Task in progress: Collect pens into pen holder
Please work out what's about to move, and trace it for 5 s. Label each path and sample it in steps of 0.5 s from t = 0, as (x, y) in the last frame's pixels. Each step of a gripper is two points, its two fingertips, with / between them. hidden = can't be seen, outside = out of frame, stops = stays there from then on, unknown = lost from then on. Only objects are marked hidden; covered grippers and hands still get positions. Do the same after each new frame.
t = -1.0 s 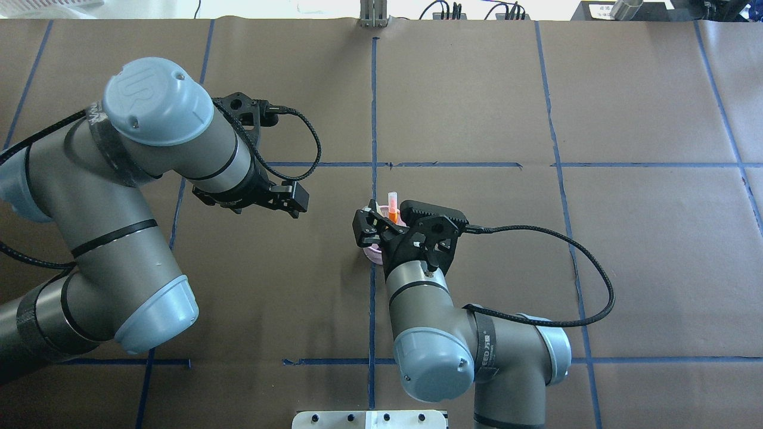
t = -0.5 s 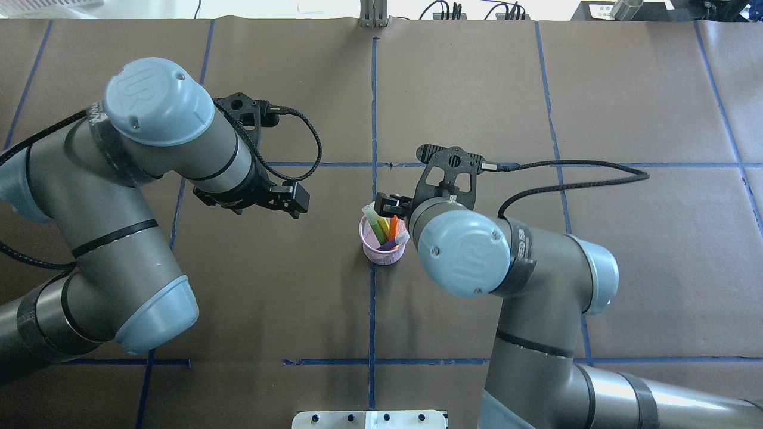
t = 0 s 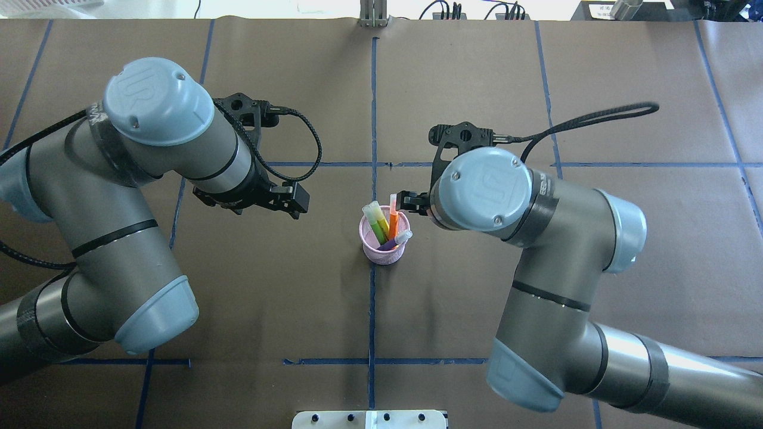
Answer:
robot's left gripper: (239, 208)/(291, 213) (186, 181)/(236, 192) (68, 146)/(115, 163) outside outside outside outside outside outside stops
robot's right gripper: (433, 202)/(485, 204) (503, 172)/(556, 165) (625, 159)/(676, 142) outside outside outside outside outside outside stops

